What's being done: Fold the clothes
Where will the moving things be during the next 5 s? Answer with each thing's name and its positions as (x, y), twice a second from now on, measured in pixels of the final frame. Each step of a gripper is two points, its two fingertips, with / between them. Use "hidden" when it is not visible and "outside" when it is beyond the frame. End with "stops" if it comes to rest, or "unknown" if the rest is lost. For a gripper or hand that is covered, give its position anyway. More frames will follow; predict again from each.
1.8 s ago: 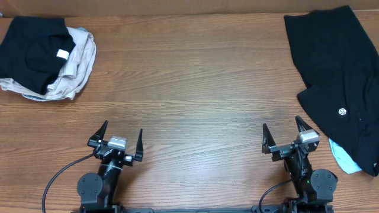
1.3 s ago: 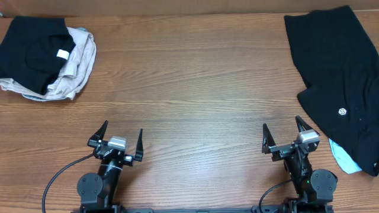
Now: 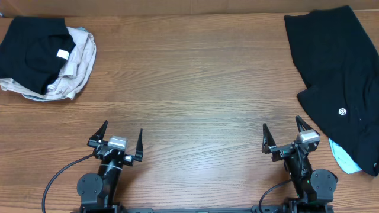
black polo shirt: (341, 82) (341, 82) (341, 82) (341, 82) (341, 82) (341, 82) (341, 82) (341, 82) (341, 82) (341, 82) (329, 80)
light blue shirt: (352, 104) (352, 104) (352, 104) (352, 104) (352, 104) (352, 104) (352, 104) (352, 104) (352, 104) (352, 104) (341, 101)
robot's left gripper: (108, 122)/(140, 130) (108, 122)/(140, 130) (114, 120)/(146, 131) (112, 115)/(145, 129) (104, 76)/(139, 91) (105, 52)/(137, 63) (116, 61)/(143, 69) (127, 69)/(152, 75) (129, 70)/(153, 76) (128, 69)/(153, 75) (128, 64)/(153, 71)
robot's right gripper: (265, 125)/(296, 117) (265, 125)/(296, 117) (269, 122)/(303, 111) (273, 124)/(311, 111) (281, 98)/(319, 87) (266, 64)/(295, 61) (270, 72)/(295, 77) (311, 78)/(336, 91) (312, 84)/(332, 91) (317, 91)/(317, 91) (309, 76)/(309, 76)

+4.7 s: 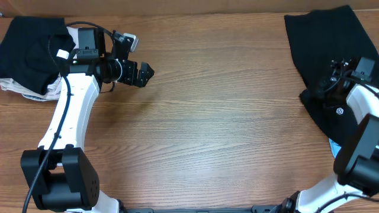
black polo shirt: (341, 81) (320, 80) (296, 86) (256, 90) (226, 97) (217, 103) (217, 103) (219, 101) (236, 103) (249, 106) (249, 106)
light blue shirt: (352, 104) (334, 100) (312, 102) (285, 113) (270, 118) (268, 117) (268, 117) (272, 111) (299, 96) (320, 103) (320, 103)
robot's left gripper: (128, 66)/(153, 73) (128, 64)/(153, 71) (128, 61)/(152, 68) (128, 60)/(152, 67) (121, 58)/(146, 63) (119, 58)/(144, 63) (120, 60)/(145, 64) (117, 60)/(143, 64) (117, 60)/(142, 64) (117, 60)/(142, 65) (134, 63)/(159, 70)
robot's right gripper: (317, 89)/(317, 89) (287, 70)/(287, 70) (253, 73)/(253, 73) (240, 41)/(240, 41) (185, 111)/(189, 109) (200, 107)/(218, 101) (269, 115)/(284, 120) (267, 129)/(272, 131) (321, 107)/(327, 115) (351, 103)/(357, 120) (319, 49)/(324, 53)

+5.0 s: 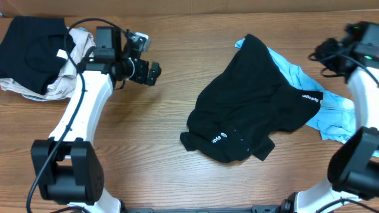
light blue shirt: (320, 103) (320, 103) (320, 103) (329, 105) (340, 108) (347, 110) stops
robot's left gripper: (134, 63)/(159, 70) (136, 69)/(161, 76) (136, 69)/(161, 76) (136, 71)/(160, 78) (136, 70)/(160, 77) (136, 69)/(160, 76) (161, 82)/(182, 94) (181, 116)/(194, 127) (179, 132)/(191, 141) (195, 136)/(195, 136) (179, 127)/(179, 127)
robot's right gripper: (319, 49)/(324, 53) (289, 69)/(294, 72) (284, 72)/(288, 75) (305, 65)/(310, 68) (352, 79)/(358, 87) (334, 37)/(350, 53) (299, 46)/(317, 62) (292, 54)/(311, 69) (289, 54)/(308, 68) (291, 58)/(311, 72) (291, 58)/(312, 72)

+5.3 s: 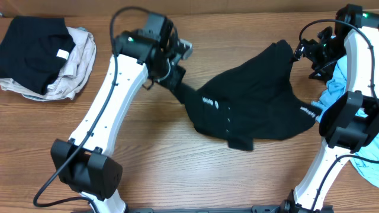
black polo shirt: (252, 99) (230, 93) (214, 92) (201, 91) (201, 91) (202, 88) (209, 77) (200, 91) (126, 139) (91, 132) (104, 108)
robot's left gripper: (177, 82)/(177, 82) (153, 54)/(153, 54) (118, 50)/(118, 50) (125, 60)/(126, 60) (127, 61)/(127, 61) (128, 62)/(128, 62) (113, 26)/(113, 26) (52, 16)/(52, 16) outside (81, 29)/(81, 29) (143, 14)/(143, 14)
robot's right gripper: (289, 62)/(309, 76) (264, 67)/(283, 76) (254, 85)/(273, 92) (245, 107)/(265, 113) (245, 125)/(260, 131) (244, 134)/(245, 134) (296, 73)/(296, 74) outside outside (362, 56)/(364, 57) (326, 51)/(329, 52)

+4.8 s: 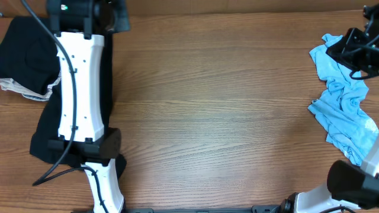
black polo shirt: (78, 115) (139, 100) (175, 98) (175, 98) (175, 98) (175, 98) (175, 98) (172, 99) (184, 100) (197, 105) (209, 109)
robot's left gripper: (110, 22)/(111, 22) (201, 11)/(201, 11) (217, 17)/(248, 25) (116, 5)/(154, 4) (90, 18)/(128, 12) (89, 18)/(127, 14) (89, 19)/(126, 16) (89, 22)/(127, 19) (91, 27)/(129, 24) (124, 36)/(154, 39) (154, 55)/(172, 61)
robot's right gripper: (328, 52)/(331, 53) (325, 50)/(330, 52) (334, 48)/(343, 53) (254, 50)/(272, 52) (167, 82)/(186, 78) (157, 110)/(174, 103) (168, 99)/(170, 98) (199, 106)/(199, 106) (263, 110)/(264, 111) (296, 121)/(297, 122) (287, 106)/(307, 121)

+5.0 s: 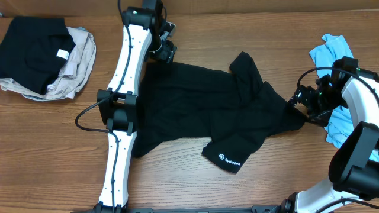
black polo shirt: (209, 109) (209, 109) (209, 109) (209, 109) (208, 107) (194, 97) (190, 95) (189, 95) (190, 94) (193, 93) (196, 91)
robot's left gripper: (154, 55)/(172, 61) (154, 55)/(167, 60) (150, 62)/(157, 64) (152, 64)/(158, 66) (152, 60)/(152, 60) (129, 49)/(129, 49) (119, 60)/(119, 60) (120, 60)/(120, 60) (120, 60)/(120, 60) (120, 60)/(120, 60) (106, 64)/(132, 61)
robot's right gripper: (287, 106)/(307, 121) (283, 100)/(301, 114) (281, 99)/(299, 113) (281, 99)/(299, 113) (281, 99)/(299, 113) (281, 92)/(300, 105) (244, 64)/(265, 66) (232, 67)/(254, 67) (245, 74)/(247, 74) (289, 68)/(291, 69) (287, 67)/(301, 76)

